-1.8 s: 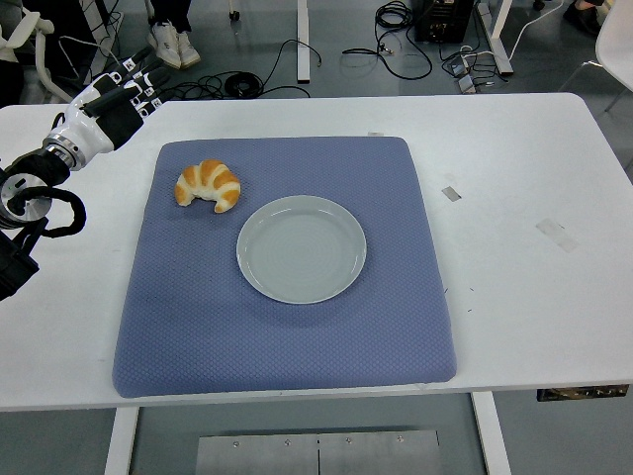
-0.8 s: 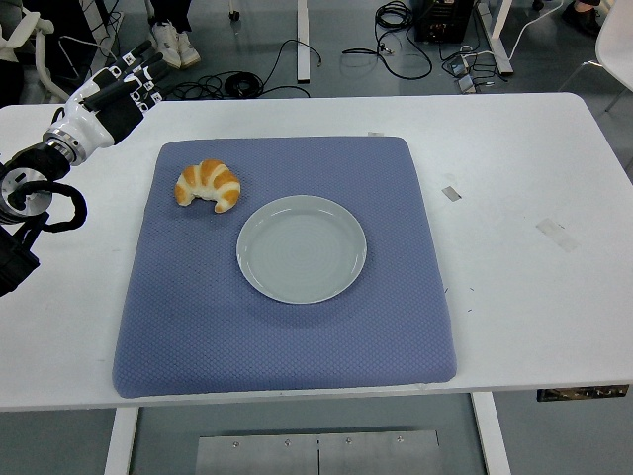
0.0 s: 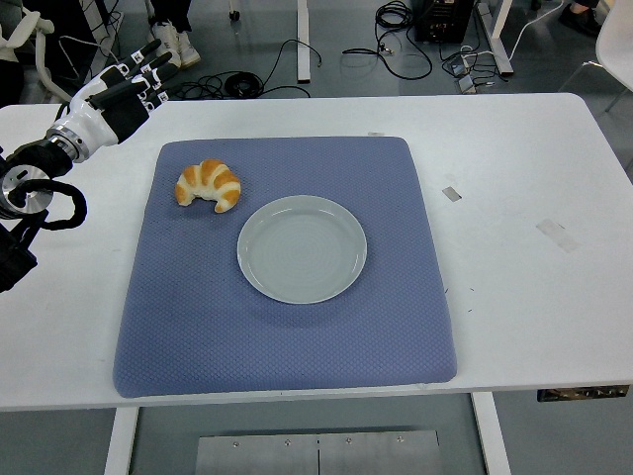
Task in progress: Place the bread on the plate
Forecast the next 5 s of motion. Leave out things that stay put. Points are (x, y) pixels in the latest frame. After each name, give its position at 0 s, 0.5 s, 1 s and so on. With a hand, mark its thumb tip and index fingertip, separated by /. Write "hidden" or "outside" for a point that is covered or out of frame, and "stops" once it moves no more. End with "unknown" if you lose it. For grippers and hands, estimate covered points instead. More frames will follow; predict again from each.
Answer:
croissant: (209, 184) (209, 184) (209, 184) (209, 184) (209, 184) (209, 184) (209, 184) (209, 184) (209, 190) (212, 175) (238, 176)
black and white robot hand: (176, 68)/(159, 42) (191, 93)/(177, 48) (208, 119)/(198, 56) (204, 142)/(199, 72) (195, 173)/(200, 103) (191, 204)/(209, 136) (191, 203)/(205, 138) (210, 205)/(224, 145) (216, 197)/(228, 160) (218, 173)/(228, 153) (244, 173)/(253, 157)

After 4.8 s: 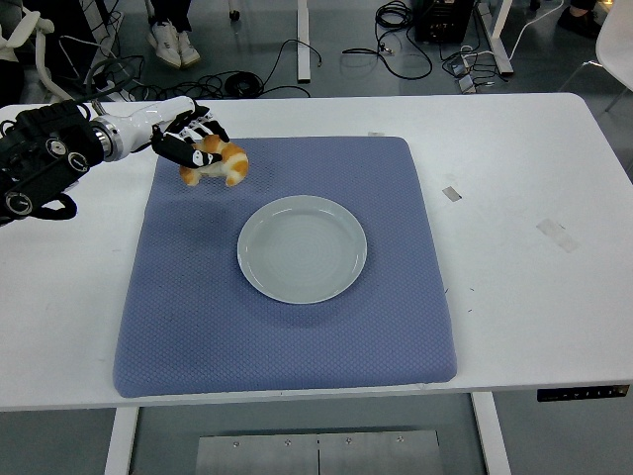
croissant: (215, 160) (264, 194) (291, 218) (301, 231) (303, 238) stops
black and white robot hand: (221, 157)/(228, 140) (271, 191)/(282, 176) (297, 216)/(309, 201) (309, 230)/(320, 215) (311, 237)/(324, 219) (308, 236)/(331, 199) (307, 220)/(338, 150) (305, 149)/(324, 64) (282, 99)/(287, 10) (253, 71)/(246, 1) (213, 44)/(191, 2)

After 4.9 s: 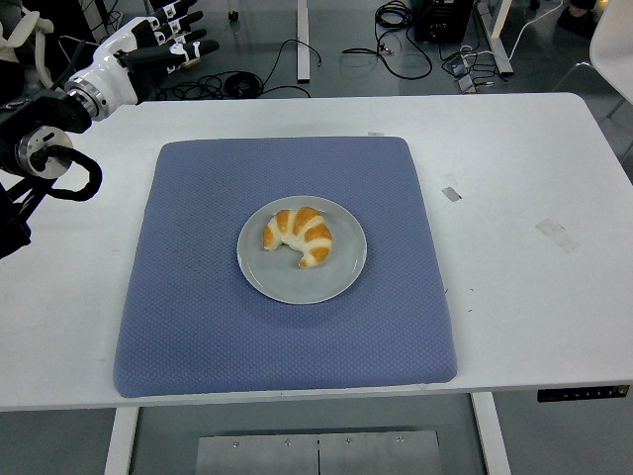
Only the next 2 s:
black and white robot hand: (219, 45)/(198, 0) (190, 43)/(166, 9) (181, 52)/(157, 26) (194, 73)/(173, 48) (201, 83)/(181, 58)

